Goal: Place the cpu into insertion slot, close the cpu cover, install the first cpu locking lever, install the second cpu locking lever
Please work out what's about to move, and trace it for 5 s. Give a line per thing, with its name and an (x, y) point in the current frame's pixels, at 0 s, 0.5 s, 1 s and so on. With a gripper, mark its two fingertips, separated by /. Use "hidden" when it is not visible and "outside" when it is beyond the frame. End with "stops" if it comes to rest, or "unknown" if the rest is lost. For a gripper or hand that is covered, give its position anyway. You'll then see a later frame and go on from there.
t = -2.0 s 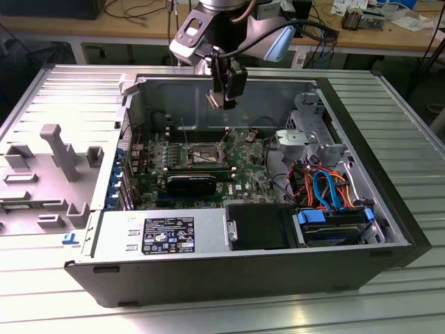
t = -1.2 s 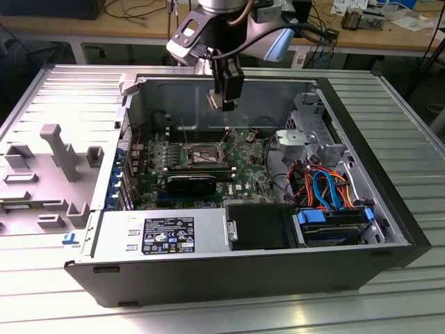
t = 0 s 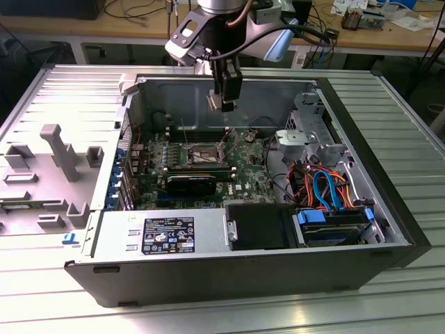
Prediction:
silver CPU chip: (222, 102) (221, 104) (221, 107) (220, 110) (218, 111) (216, 111) (215, 112) (214, 113) (213, 114) (211, 115) (208, 121)
gripper: (226, 111)/(220, 96) (225, 113)/(220, 98) (224, 116)/(221, 101) (222, 119)/(220, 105) (218, 121)/(216, 107) (217, 121)/(215, 107) (217, 121)/(215, 107) (217, 121)/(215, 107) (215, 123)/(213, 108) (211, 125)/(210, 110) (210, 129)/(208, 114)

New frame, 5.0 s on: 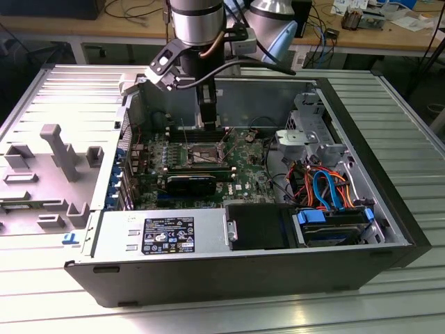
silver CPU chip: (208, 121) (207, 125) (206, 128) (206, 131) (206, 133) (205, 136) (205, 138) (205, 140) (205, 142) stops
gripper: (210, 129)/(208, 114) (210, 132)/(208, 118) (207, 136)/(206, 122) (207, 138)/(206, 123) (207, 141)/(206, 126) (207, 144)/(206, 130) (207, 147)/(206, 133) (207, 151)/(206, 137) stops

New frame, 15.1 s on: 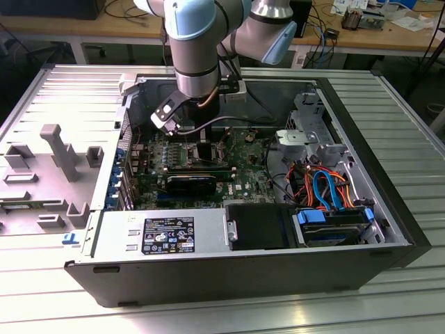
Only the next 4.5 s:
gripper: (207, 162)/(206, 146) (206, 161)/(205, 145) (206, 161)/(205, 145) (205, 161)/(205, 145) (205, 160)/(204, 144) (204, 158)/(204, 142) (204, 155)/(204, 146) (204, 151)/(204, 150) stops

